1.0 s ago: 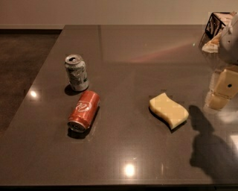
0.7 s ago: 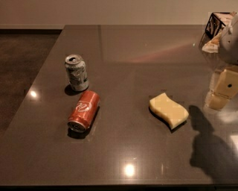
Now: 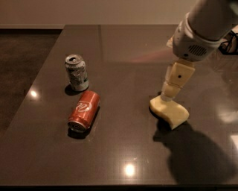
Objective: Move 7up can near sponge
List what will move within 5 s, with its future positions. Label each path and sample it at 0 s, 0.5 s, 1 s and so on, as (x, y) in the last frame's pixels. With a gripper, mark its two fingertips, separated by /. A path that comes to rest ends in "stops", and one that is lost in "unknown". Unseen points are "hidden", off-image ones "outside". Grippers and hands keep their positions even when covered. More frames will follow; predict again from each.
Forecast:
silver 7up can: (77, 73) (77, 73) (77, 73) (77, 73) (77, 73) (77, 73) (77, 73) (80, 70) (90, 60) (111, 55) (129, 64)
robot gripper with tan fingers: (166, 98)/(168, 45) (138, 92)/(146, 44) (113, 88)/(126, 44) (98, 86)/(112, 44) (83, 85)/(100, 44) (75, 82)/(89, 50) (68, 79)/(79, 56) (66, 73)/(75, 57) (77, 61)/(85, 45) (99, 56)/(106, 40) (117, 64)/(123, 48)

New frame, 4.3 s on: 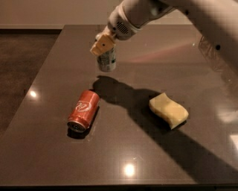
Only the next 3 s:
silver 7up can: (106, 53) (123, 61) (140, 70) (153, 78) (155, 80) stops
robot gripper with tan fingers: (93, 53)/(101, 37) (111, 61)/(118, 46) (129, 70)/(135, 54) (142, 79)/(148, 62) (144, 82)/(150, 65) (144, 84)/(151, 64) (143, 91)/(154, 60)

